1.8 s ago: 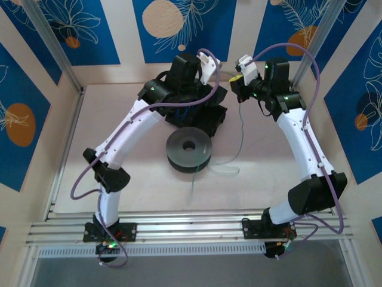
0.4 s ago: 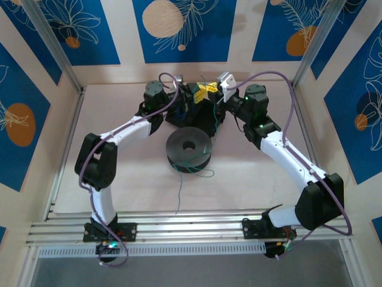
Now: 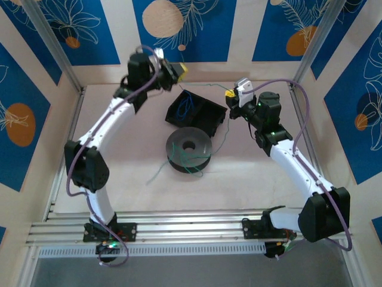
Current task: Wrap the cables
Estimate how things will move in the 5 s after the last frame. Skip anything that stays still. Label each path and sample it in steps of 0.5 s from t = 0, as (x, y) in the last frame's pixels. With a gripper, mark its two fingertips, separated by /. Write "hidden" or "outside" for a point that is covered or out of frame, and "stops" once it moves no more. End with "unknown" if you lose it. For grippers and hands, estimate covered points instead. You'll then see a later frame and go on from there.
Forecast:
grey spool: (189, 149) (189, 149) (189, 149) (189, 149) (189, 149) (189, 149) (192, 147) (190, 145) (183, 145) (177, 144) (177, 143)
green cable: (202, 143) (239, 105) (248, 130) (252, 126) (256, 121) (260, 119) (265, 120) (267, 121) (266, 121) (265, 121) (259, 122)
robot's left gripper: (186, 70)/(187, 70) (222, 49)/(223, 49) (242, 77)/(242, 77) (235, 85)/(235, 85) (232, 89)/(234, 88) (174, 112)/(190, 106) (166, 161)/(175, 153) (172, 145)/(172, 145) (173, 143)/(173, 143) (172, 139)/(189, 139) (157, 133)/(178, 132)
robot's right gripper: (227, 92)/(228, 92) (260, 91)/(280, 90) (252, 114)/(255, 122) (244, 105)/(243, 116) (242, 97)/(242, 98) (258, 99)/(258, 100) (252, 105)/(252, 106) (250, 107)/(250, 108) (248, 111)/(248, 111) (246, 114)/(247, 115) (243, 119)/(243, 119)

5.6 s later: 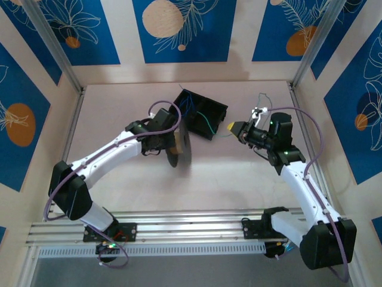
grey spool: (178, 142) (181, 144) (186, 145) (195, 145) (205, 144) (212, 144) (210, 142) (202, 140) (195, 140) (194, 141) (194, 138)
green cable: (249, 124) (245, 133) (244, 140) (250, 144) (255, 147) (257, 149) (257, 149) (256, 149) (253, 149) stops
robot's left gripper: (166, 142)/(167, 142) (166, 141)/(174, 138) (174, 144)/(180, 141) (179, 144)/(187, 141) (190, 143)/(198, 139) (198, 145)/(205, 143) (205, 141)/(205, 141) (196, 137)/(197, 137) (184, 133)/(184, 133) (184, 134)/(190, 133) (168, 136)/(181, 131)
robot's right gripper: (228, 127)/(228, 127) (215, 141)/(215, 141) (219, 146)/(219, 147) (222, 144)/(223, 144) (232, 143)/(232, 144) (239, 145)/(239, 145) (239, 147)/(239, 148) (239, 148)/(239, 148) (230, 147)/(230, 148) (229, 147)/(229, 148) (222, 151)/(223, 151)

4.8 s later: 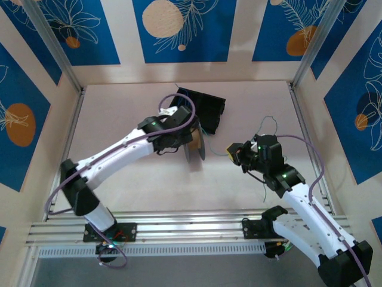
grey spool: (194, 139) (193, 136) (193, 136) (192, 136) (194, 135) (195, 135) (195, 132) (178, 111) stops
green cable: (252, 148) (251, 146) (248, 145) (247, 143) (247, 143) (247, 142) (245, 142) (232, 136) (225, 143) (218, 149) (213, 147)
robot's left gripper: (177, 137)/(185, 134) (170, 134)/(192, 126) (178, 133)/(192, 128) (182, 134)/(191, 131) (184, 133)/(190, 131) (184, 134)/(189, 132) (186, 132)/(186, 132) (165, 114)/(166, 114) (160, 112)/(161, 112) (163, 115)/(164, 114) (161, 116)/(161, 116)
robot's right gripper: (227, 148)/(227, 149) (215, 151)/(215, 152) (207, 144)/(207, 145) (204, 141)/(204, 142) (204, 141)/(205, 142) (205, 141)/(205, 142) (204, 139)/(205, 143) (212, 124)/(218, 139) (214, 115)/(219, 131) (213, 105)/(215, 121) (218, 107)/(218, 115)

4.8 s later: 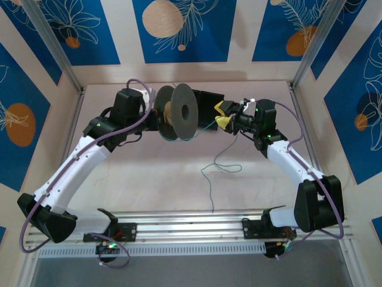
grey spool: (176, 112) (176, 107) (174, 96) (177, 114) (186, 135) (178, 133) (173, 131) (168, 129) (161, 128) stops
green cable: (214, 153) (212, 139) (215, 122) (218, 121) (218, 121) (204, 115) (202, 114) (201, 114) stops
robot's left gripper: (162, 116)/(162, 116) (163, 115)/(163, 115) (156, 104)/(157, 104) (158, 119)/(159, 119) (170, 136)/(171, 136) (167, 133)/(168, 133) (162, 126)/(162, 126) (161, 129)/(161, 129) (153, 128)/(154, 128) (149, 129)/(150, 129) (150, 128)/(150, 128)
robot's right gripper: (216, 107)/(217, 117) (218, 108)/(218, 108) (225, 101)/(225, 101) (224, 96)/(224, 96) (216, 92)/(216, 92) (190, 91)/(190, 91) (182, 95)/(183, 96) (185, 74)/(186, 75) (203, 83)/(216, 87) (199, 104)/(211, 99) (201, 103)/(209, 97)

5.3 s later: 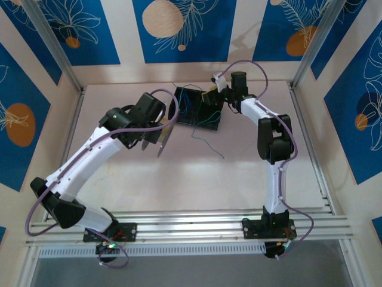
grey spool: (159, 129) (160, 129) (159, 127) (153, 117) (138, 102) (131, 90) (136, 79) (142, 75) (149, 81) (158, 90) (169, 100)
green cable: (199, 115) (199, 114) (195, 114) (183, 115) (165, 124) (156, 131) (161, 124) (165, 117) (167, 116) (170, 115) (174, 111)
robot's left gripper: (150, 127)/(151, 128) (150, 127)/(151, 127) (150, 126)/(151, 126) (148, 120)/(149, 120) (122, 100)/(123, 100) (120, 94)/(120, 94) (121, 81)/(121, 81) (128, 82)/(128, 81) (134, 90)/(134, 90) (137, 92)/(138, 92) (151, 103)/(151, 103)
robot's right gripper: (202, 95)/(210, 90) (197, 92)/(203, 87) (197, 91)/(197, 91) (192, 74)/(192, 74) (178, 108)/(178, 108) (175, 126)/(175, 126) (178, 123)/(178, 123) (188, 107)/(189, 107) (188, 112)/(188, 112) (192, 108)/(192, 108) (201, 96)/(201, 96)

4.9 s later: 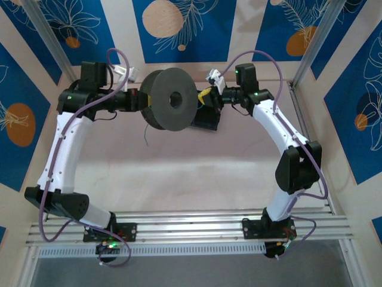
grey spool: (169, 99) (170, 103) (170, 102) (169, 86) (171, 75) (174, 71) (176, 70) (176, 70) (174, 88) (170, 98) (166, 107)
green cable: (174, 111) (175, 110) (162, 118) (163, 115) (171, 110) (179, 107) (187, 106) (186, 106) (201, 104) (192, 103) (182, 103)
robot's left gripper: (151, 101)/(151, 101) (154, 104)/(154, 104) (154, 99)/(154, 99) (149, 86)/(149, 86) (155, 83)/(155, 83) (157, 78)/(158, 77) (159, 80)/(159, 80) (158, 80)/(159, 79) (155, 94)/(156, 94) (151, 109)/(151, 109) (150, 109)/(151, 109)
robot's right gripper: (199, 97)/(199, 97) (199, 94)/(199, 94) (201, 98)/(204, 91) (204, 114)/(214, 103) (195, 119)/(205, 115) (198, 113)/(202, 112) (198, 106)/(201, 105) (201, 104)/(201, 104) (219, 99)/(219, 99) (219, 87)/(219, 87) (198, 99)/(198, 99)

